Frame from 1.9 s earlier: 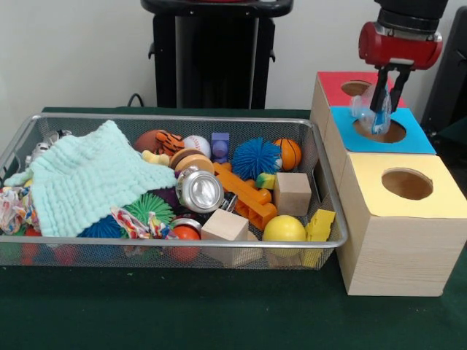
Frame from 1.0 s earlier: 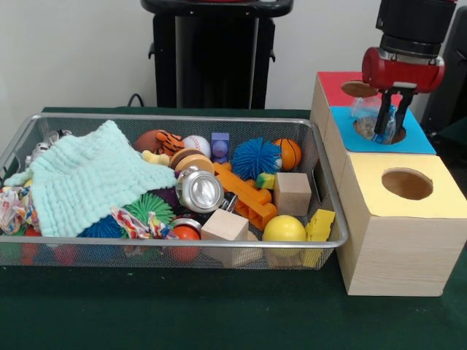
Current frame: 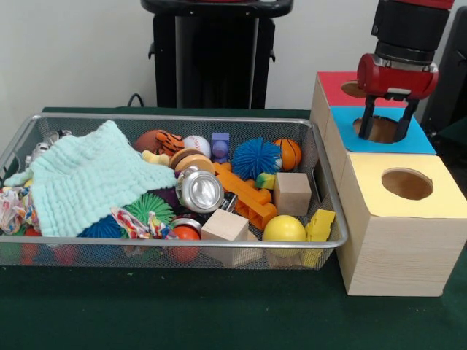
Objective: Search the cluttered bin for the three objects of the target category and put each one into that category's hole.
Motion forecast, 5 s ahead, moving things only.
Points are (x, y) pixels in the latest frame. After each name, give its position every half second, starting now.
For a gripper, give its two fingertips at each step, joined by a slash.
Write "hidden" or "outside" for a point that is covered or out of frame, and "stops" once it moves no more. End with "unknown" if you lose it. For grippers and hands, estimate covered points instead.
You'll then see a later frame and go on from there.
gripper: (390, 139)/(365, 138) (390, 130)/(365, 128) (387, 86)/(360, 84) (377, 54)/(347, 51) (329, 57)/(298, 52) (241, 66)/(211, 58) (182, 81)/(154, 73) (175, 94)/(147, 88) (167, 105)/(139, 100) (145, 112)/(117, 107) (151, 121)/(124, 118)

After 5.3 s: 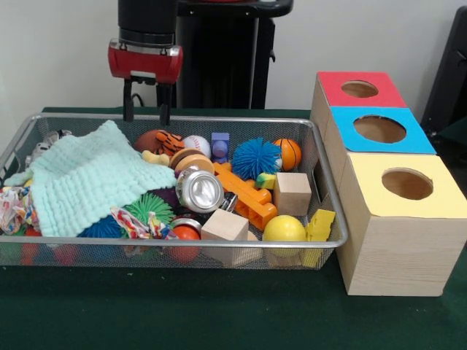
mint green cloth: (88, 178) (88, 178) (88, 178) (88, 178) (88, 178) (88, 178) (88, 178) (89, 181) (89, 185) (91, 187) (94, 190)
gripper: (156, 124)/(129, 122) (150, 122)/(123, 119) (151, 103)/(121, 97) (139, 99)/(108, 88) (110, 112)/(81, 100) (109, 130)/(82, 119) (79, 146)/(52, 136) (69, 181)/(39, 175) (70, 197)/(40, 194) (69, 206)/(43, 205) (67, 213)/(67, 213)

